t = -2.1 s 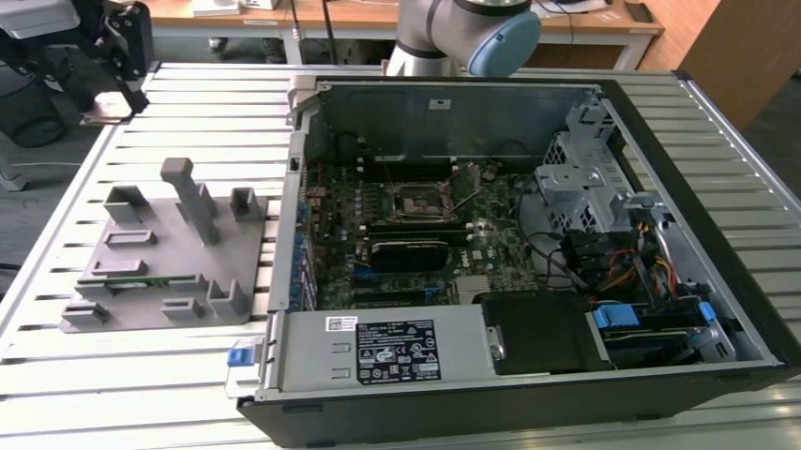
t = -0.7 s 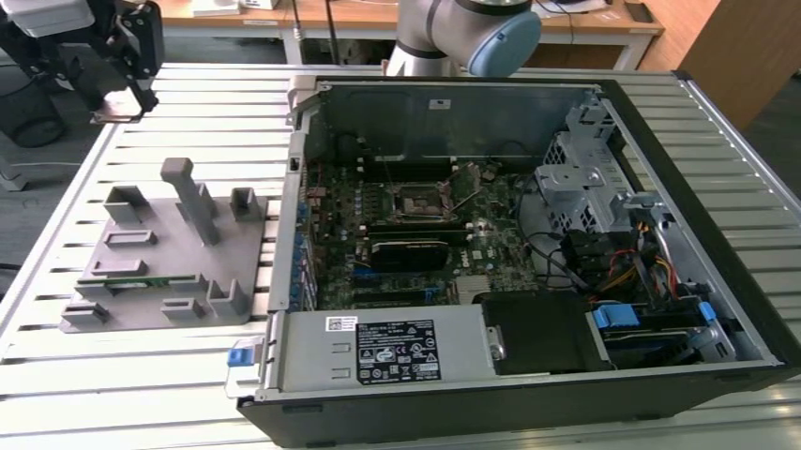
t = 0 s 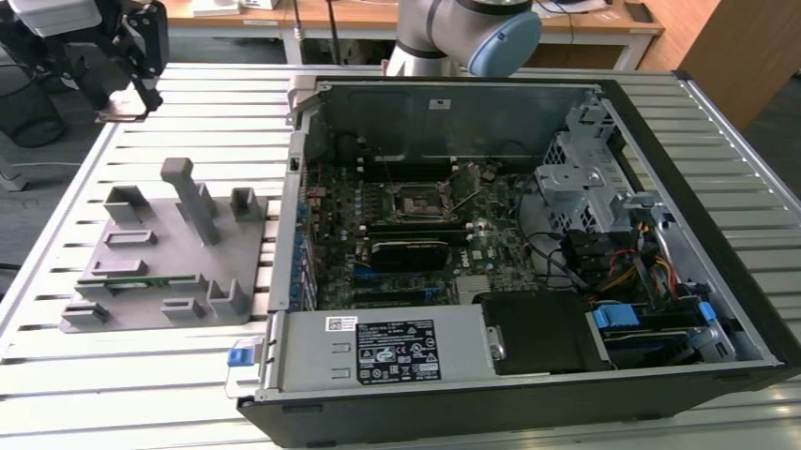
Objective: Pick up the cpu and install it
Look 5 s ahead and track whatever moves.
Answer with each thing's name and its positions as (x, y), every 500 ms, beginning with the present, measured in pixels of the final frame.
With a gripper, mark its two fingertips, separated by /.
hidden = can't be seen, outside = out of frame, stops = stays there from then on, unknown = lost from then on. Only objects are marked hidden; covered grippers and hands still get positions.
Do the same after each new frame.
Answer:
square CPU chip: (124, 105) (127, 104) (130, 104) (134, 104) (137, 103) (141, 102) (144, 101) (148, 101) (153, 101) (157, 100) (162, 100)
gripper: (157, 114)/(112, 114) (160, 114)/(116, 114) (164, 113)/(119, 113) (167, 113)/(122, 113) (169, 112)/(125, 112) (172, 112)/(128, 111) (175, 111)/(131, 111) (178, 111)/(134, 110) (182, 110)/(138, 110) (187, 110)/(143, 110) (192, 110)/(148, 109)

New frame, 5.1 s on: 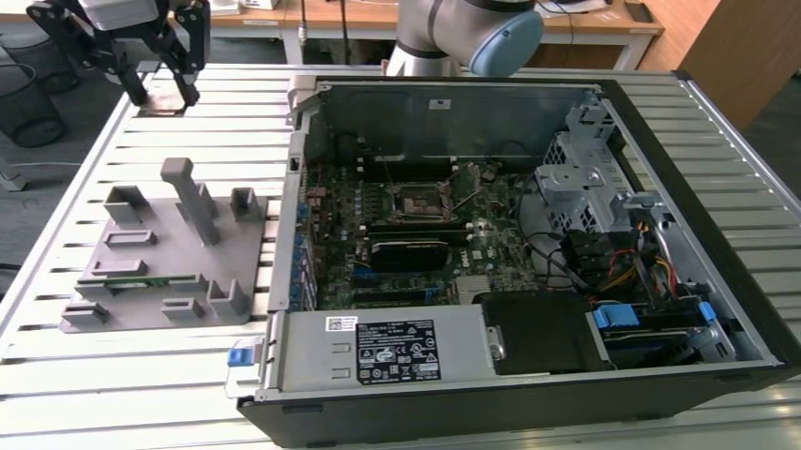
square CPU chip: (163, 100) (168, 100) (173, 100) (179, 100) (184, 99) (189, 99) (194, 99) (200, 99) (206, 99) (213, 98) (220, 97)
gripper: (193, 109)/(149, 109) (199, 109)/(155, 109) (204, 109)/(160, 109) (209, 108)/(166, 108) (214, 108)/(171, 108) (219, 108)/(176, 108) (224, 108)/(181, 107) (229, 107)/(187, 107) (234, 107)/(191, 107) (240, 107)/(198, 106) (247, 106)/(204, 106)

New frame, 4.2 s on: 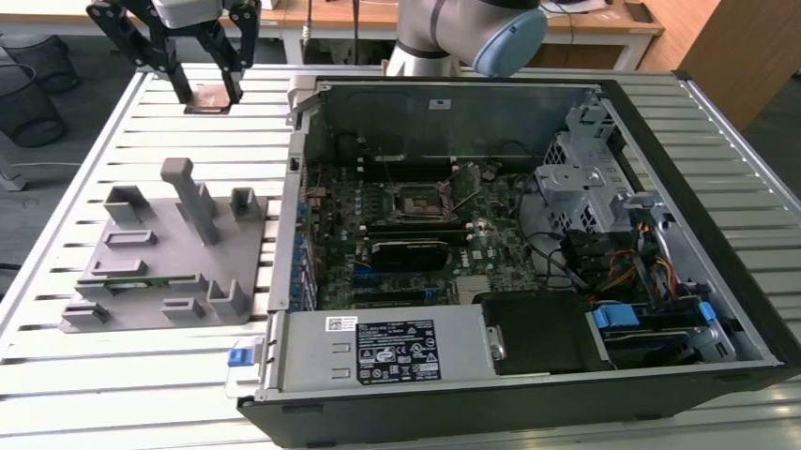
square CPU chip: (209, 99) (216, 98) (222, 97) (229, 96) (236, 96) (244, 95) (252, 95) (261, 95) (269, 96) (278, 97) (284, 99)
gripper: (236, 107)/(194, 107) (243, 106)/(200, 106) (250, 106)/(208, 106) (258, 106)/(216, 105) (263, 105)/(221, 105) (270, 104)/(228, 104) (278, 104)/(236, 104) (288, 103)/(246, 103) (298, 104)/(257, 103) (304, 105)/(263, 105) (305, 109)/(263, 108)

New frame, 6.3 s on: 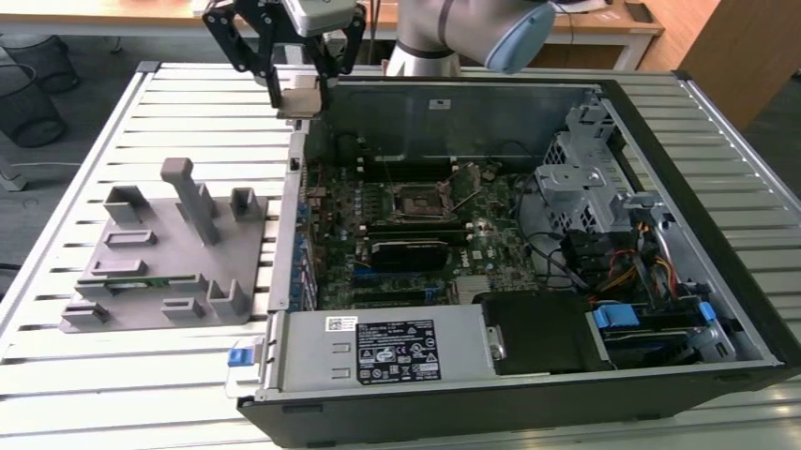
square CPU chip: (299, 104) (311, 105) (321, 105) (329, 106) (337, 106) (345, 107) (352, 108) (357, 108) (360, 108) (364, 108) (368, 108)
gripper: (327, 112)/(285, 111) (339, 112)/(297, 111) (344, 115)/(302, 114) (352, 115)/(311, 115) (361, 115)/(320, 114) (368, 115)/(327, 114) (375, 115)/(334, 114) (379, 115)/(338, 115) (383, 116)/(343, 115) (387, 116)/(346, 115) (390, 116)/(350, 115)

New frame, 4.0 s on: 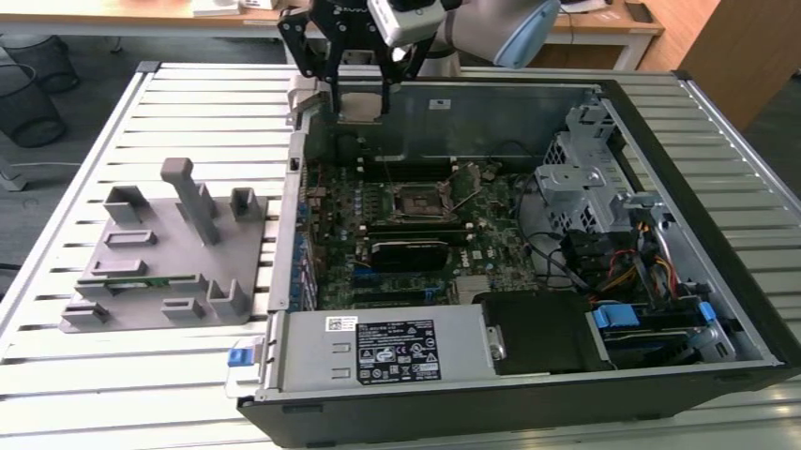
square CPU chip: (360, 108) (364, 108) (368, 108) (372, 108) (377, 108) (383, 109) (392, 109) (400, 109) (405, 109) stops
gripper: (383, 116)/(343, 115) (387, 116)/(346, 115) (390, 116)/(350, 115) (393, 116)/(353, 115) (398, 116)/(358, 115) (404, 116)/(364, 115) (412, 116)/(372, 115) (420, 116)/(380, 116) (426, 117)/(386, 116) (428, 117)/(389, 116) (432, 117)/(393, 116)

